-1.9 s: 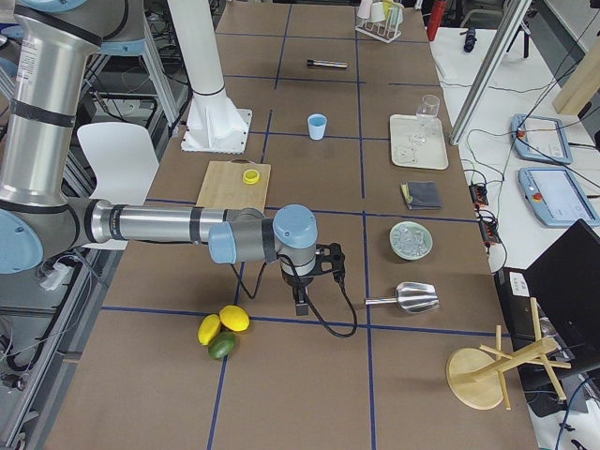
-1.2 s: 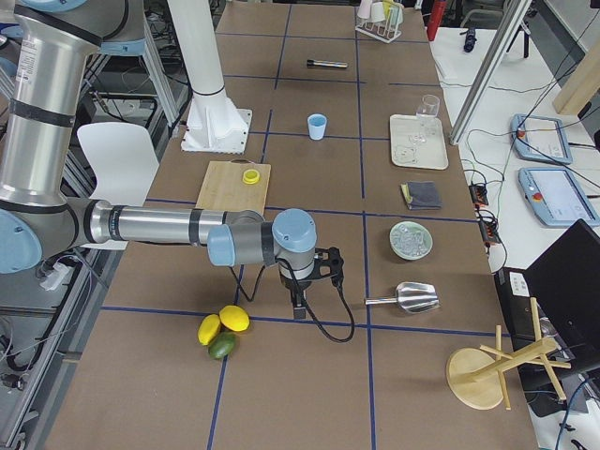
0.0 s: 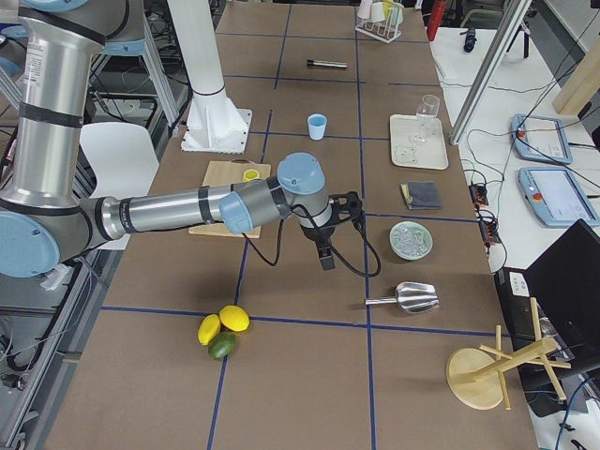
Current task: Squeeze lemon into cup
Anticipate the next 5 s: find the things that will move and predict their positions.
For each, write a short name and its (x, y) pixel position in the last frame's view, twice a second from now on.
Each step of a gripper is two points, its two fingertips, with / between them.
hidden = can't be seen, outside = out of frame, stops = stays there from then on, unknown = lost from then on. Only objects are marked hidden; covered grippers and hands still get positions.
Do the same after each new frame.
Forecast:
robot's right gripper: (324, 235)/(330, 264) (319, 204)/(331, 230) (306, 177)/(311, 201) (291, 170)/(291, 191) (267, 167)/(265, 186) (261, 164)/(259, 182) (257, 167)/(255, 184) (254, 169)/(253, 185) stops

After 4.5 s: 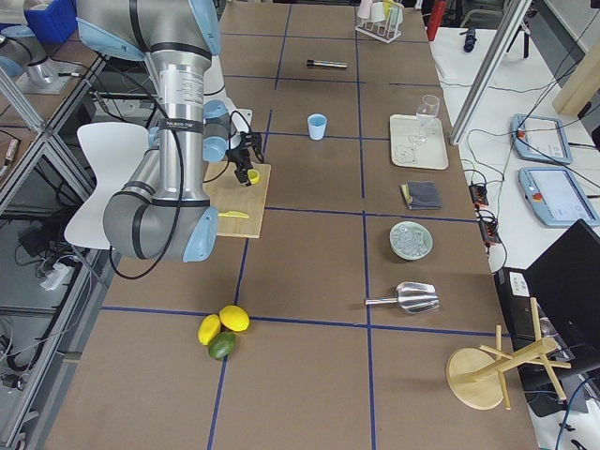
yellow lemon slice: (252, 174) (253, 174) (253, 174) (255, 172) (257, 170) (263, 158) (270, 144) (279, 130) (304, 114) (320, 110) (322, 111)
robot's right gripper: (251, 170)/(249, 185) (250, 171)/(249, 185) (251, 172)/(250, 184) (252, 172)/(251, 183) (255, 170)/(254, 178) (259, 164)/(258, 172) (263, 150)/(262, 158) (277, 128)/(275, 135) (302, 112)/(301, 118) (322, 104)/(321, 110) (320, 112)/(319, 118)

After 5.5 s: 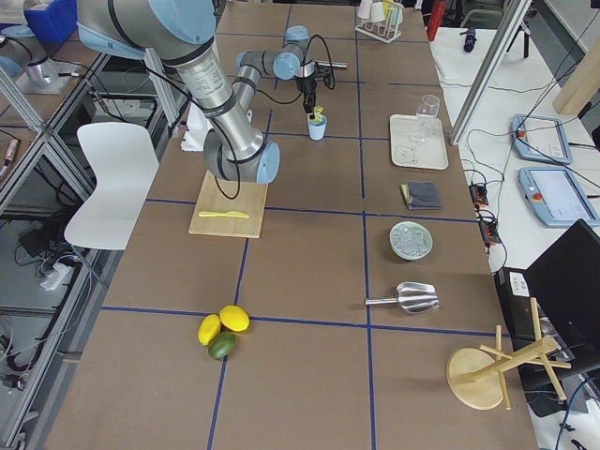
robot's left gripper: outside outside outside outside outside outside (354, 7)/(349, 15) (347, 34)/(346, 40) (344, 55)/(342, 61) (342, 63)/(340, 69) (341, 64)/(340, 70)
robot's right gripper: (313, 114)/(312, 119) (313, 111)/(311, 120) (313, 108)/(311, 120) (329, 118)/(331, 132) (358, 152)/(366, 169) (356, 207)/(364, 229) (347, 245)/(358, 272) (344, 249)/(354, 276) stops

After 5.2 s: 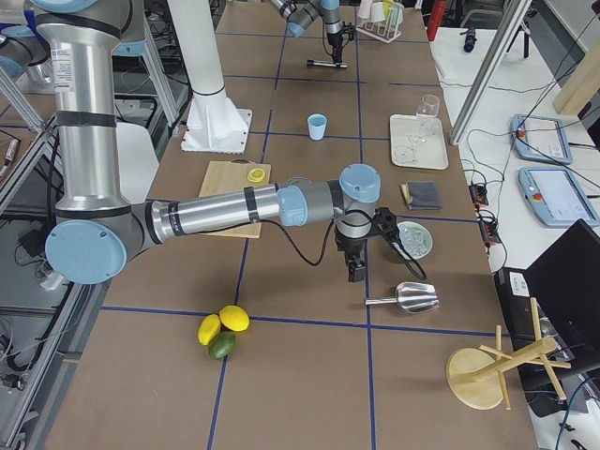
steel muddler with black tip: (327, 64) (326, 63) (336, 60) (340, 62) (339, 69) (337, 75) (333, 86) (327, 99) (325, 103) (323, 106) (322, 108)
robot's left gripper: (341, 65)/(340, 69) (341, 65)/(340, 68) (346, 62)/(345, 65) (366, 55)/(363, 57) (369, 43)/(365, 44) (356, 61)/(350, 61) (345, 75)/(340, 77) (339, 87)/(334, 89) (340, 95)/(335, 97) (335, 104)/(330, 106) (335, 96)/(330, 98)
robot's right gripper: (341, 251)/(352, 279) (341, 252)/(352, 279) (341, 252)/(351, 280) (337, 257)/(346, 285) (337, 260)/(346, 289) (335, 268)/(342, 299) (332, 273)/(338, 304) stops

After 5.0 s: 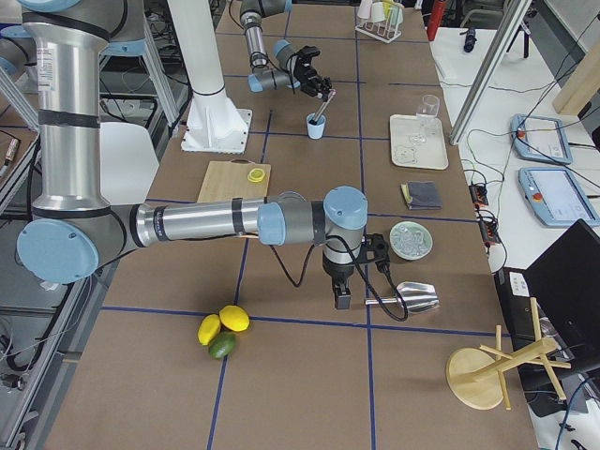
steel muddler with black tip: (322, 110) (332, 90) (336, 90) (340, 80) (340, 67) (335, 61) (332, 61) (330, 61) stops
robot's left gripper: (334, 98)/(329, 100) (345, 76)/(339, 78) (352, 83)/(347, 84) (357, 79)/(354, 81) (357, 65)/(356, 68) (348, 60)/(347, 63) (344, 60)/(344, 63) (344, 62)/(344, 66) (344, 64)/(344, 68) (345, 62)/(345, 71) (348, 52)/(346, 64)

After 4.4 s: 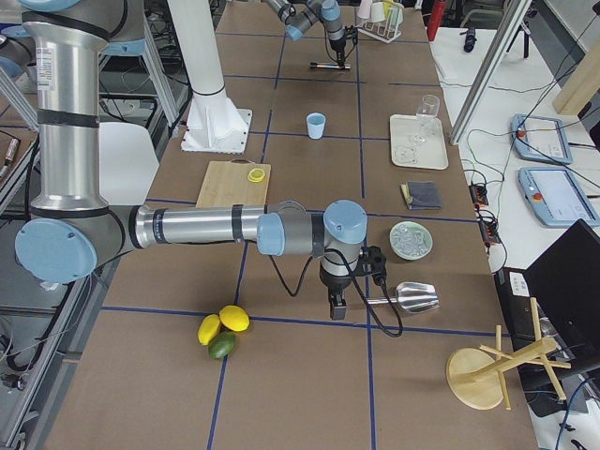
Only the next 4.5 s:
robot's left gripper: (345, 63)/(345, 70) (347, 56)/(345, 68) (358, 19)/(353, 31) outside/(345, 0) outside/(329, 1) outside stops
robot's right gripper: (330, 283)/(334, 315) (330, 283)/(334, 315) (329, 284)/(334, 316) (329, 285)/(333, 316) (329, 284)/(333, 316) (327, 284)/(332, 316) (318, 289)/(324, 321) stops

